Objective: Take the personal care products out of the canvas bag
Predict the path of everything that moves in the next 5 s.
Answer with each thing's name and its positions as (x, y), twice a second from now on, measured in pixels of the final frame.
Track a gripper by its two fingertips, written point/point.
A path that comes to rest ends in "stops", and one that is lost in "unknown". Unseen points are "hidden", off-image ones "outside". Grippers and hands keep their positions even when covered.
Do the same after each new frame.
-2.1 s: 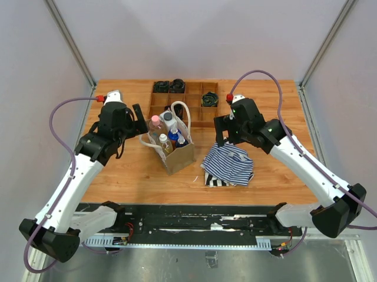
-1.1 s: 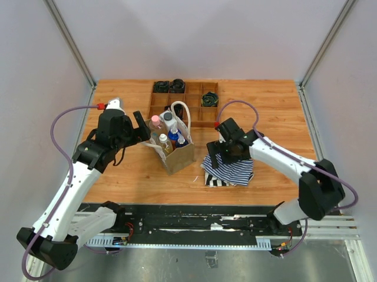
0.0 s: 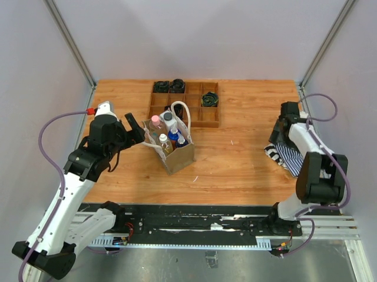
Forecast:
striped cloth: (292, 156) (299, 155) (305, 157) stops
robot's left gripper: (123, 138)/(143, 130) (125, 141)/(146, 134) (133, 147)/(152, 140) (142, 144)/(142, 144) (132, 148)/(147, 142) (124, 143)/(141, 136) (127, 144)/(143, 136) (127, 144)/(144, 137) (129, 143)/(146, 135) (132, 129)/(150, 121) (131, 128)/(148, 121)
robot's right gripper: (278, 144)/(298, 152) (266, 149)/(285, 154) (230, 135)/(251, 132) (185, 132)/(198, 121) (177, 140)/(189, 129) (210, 96)/(225, 94) (196, 133)/(209, 132) (189, 123)/(202, 121) (186, 126)/(201, 118) (175, 144)/(186, 134) (174, 149)/(184, 140)

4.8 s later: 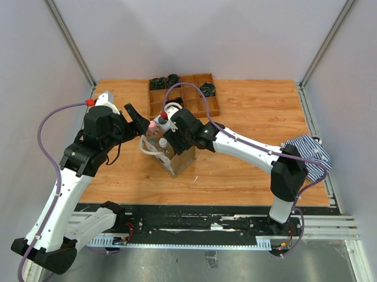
orange pump bottle with navy top: hidden hidden (200, 120) (232, 143) (239, 151) (237, 155) stops
clear bottle with pink cap: (154, 136) (154, 136) (154, 136) (154, 136) (154, 136) (154, 137) (151, 130) (129, 110) (128, 134) (132, 149) (136, 156)
robot's left gripper: (131, 128)/(149, 121) (131, 128)/(148, 121) (136, 129)/(155, 123) (138, 128)/(157, 123) (145, 131)/(163, 128) (148, 136)/(162, 134) (145, 126)/(159, 124) (111, 94)/(128, 88) (117, 130)/(133, 125) (121, 143)/(136, 138) (124, 152)/(139, 147)
robot's right gripper: (174, 149)/(184, 139) (176, 145)/(184, 137) (207, 100)/(221, 93) (234, 134)/(246, 129) (233, 141)/(245, 138) (231, 147)/(243, 144) (204, 137)/(224, 127) (166, 142)/(179, 130) (158, 150)/(170, 138) (160, 153)/(170, 143) (163, 153)/(171, 145)

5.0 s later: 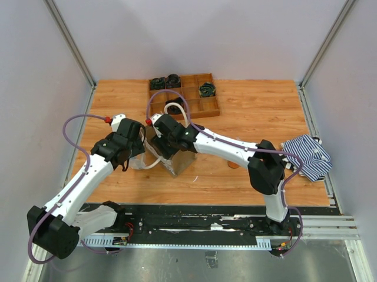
orange pump bottle with blue top: hidden (175, 141) (175, 141) (175, 141) (175, 141) (175, 141) (174, 141) hidden (125, 127) (126, 140) (128, 142)
clear bottle with white cap: hidden (181, 113) (239, 121) (247, 138) stops
robot's left gripper: (125, 152)/(139, 147) (123, 151)/(140, 145) (119, 133)/(136, 125) (143, 123)/(160, 120) (161, 134)/(178, 134) (166, 134)/(182, 134) (170, 135)/(181, 135) (148, 95)/(163, 93) (116, 112)/(129, 107) (119, 133)/(130, 128) (119, 138)/(134, 130)
robot's right gripper: (164, 153)/(172, 145) (179, 112)/(191, 104) (232, 113)/(245, 110) (242, 132)/(253, 130) (242, 135)/(253, 134) (238, 133)/(258, 131) (239, 126)/(261, 123) (211, 129)/(231, 120) (171, 144)/(187, 127) (161, 146)/(177, 129) (167, 138)/(181, 125)

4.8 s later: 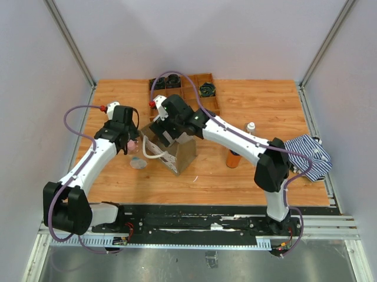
canvas bag: (170, 147) (170, 147) (168, 145) (171, 141) (172, 140) stops
white bottle with dark cap: (164, 130) (164, 130) (163, 130) (181, 116) (214, 118) (232, 120) (205, 132) (208, 139) (230, 142) (220, 149) (213, 155)
robot's left gripper: (122, 138)/(132, 133) (116, 134)/(133, 126) (119, 132)/(136, 124) (117, 131)/(134, 123) (114, 127)/(132, 120) (114, 128)/(132, 120) (114, 128)/(131, 121) (113, 129)/(131, 121) (113, 133)/(130, 125) (113, 135)/(131, 127) (116, 136)/(133, 129)
robot's right gripper: (161, 141)/(176, 126) (159, 136)/(173, 123) (157, 129)/(163, 123) (177, 114)/(186, 108) (236, 102)/(248, 99) (230, 112)/(242, 109) (202, 126)/(212, 120) (196, 141)/(205, 135) (231, 135)/(242, 130) (219, 141)/(229, 137) (202, 153)/(217, 145)

